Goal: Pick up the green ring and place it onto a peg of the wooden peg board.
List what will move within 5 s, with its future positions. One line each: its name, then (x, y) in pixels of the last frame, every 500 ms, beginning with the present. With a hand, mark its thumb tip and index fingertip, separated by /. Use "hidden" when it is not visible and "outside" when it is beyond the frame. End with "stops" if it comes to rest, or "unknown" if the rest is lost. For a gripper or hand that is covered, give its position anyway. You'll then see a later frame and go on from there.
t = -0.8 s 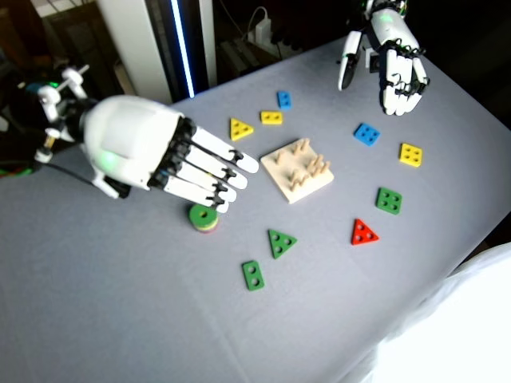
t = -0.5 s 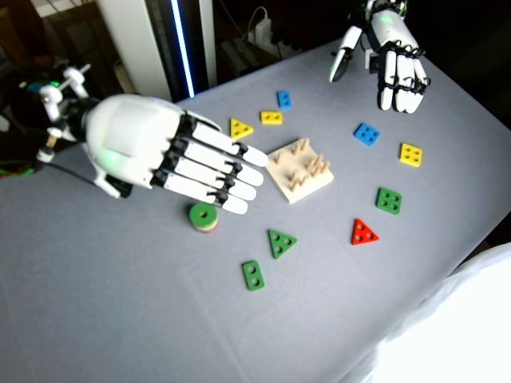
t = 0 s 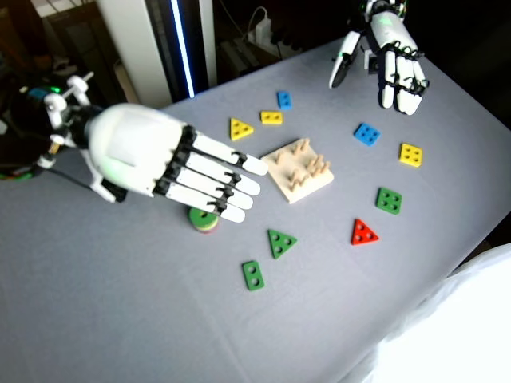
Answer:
left robot hand: (214, 148)/(266, 170) (208, 164)/(261, 184) (203, 179)/(257, 199) (202, 187)/(244, 204) (201, 195)/(232, 210) (200, 203)/(219, 215) (214, 190)/(233, 201) (255, 153)/(273, 159) (268, 143)/(287, 148) (274, 140)/(291, 146) (279, 138)/(296, 144)

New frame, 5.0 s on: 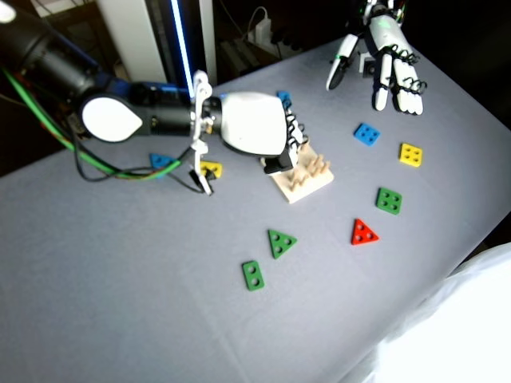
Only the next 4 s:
left robot hand: (279, 138)/(296, 144) (280, 137)/(298, 143) (281, 136)/(299, 142) (283, 135)/(301, 141) (281, 142)/(300, 148) (280, 150)/(298, 156) (275, 144)/(301, 151) (270, 135)/(306, 143) (266, 128)/(309, 137)
right robot hand: (328, 89)/(379, 109) (328, 88)/(379, 109) (328, 87)/(379, 109) (327, 86)/(379, 109) (328, 87)/(379, 109) (328, 88)/(379, 109) (333, 86)/(387, 104) (340, 84)/(397, 98) (345, 82)/(406, 93)

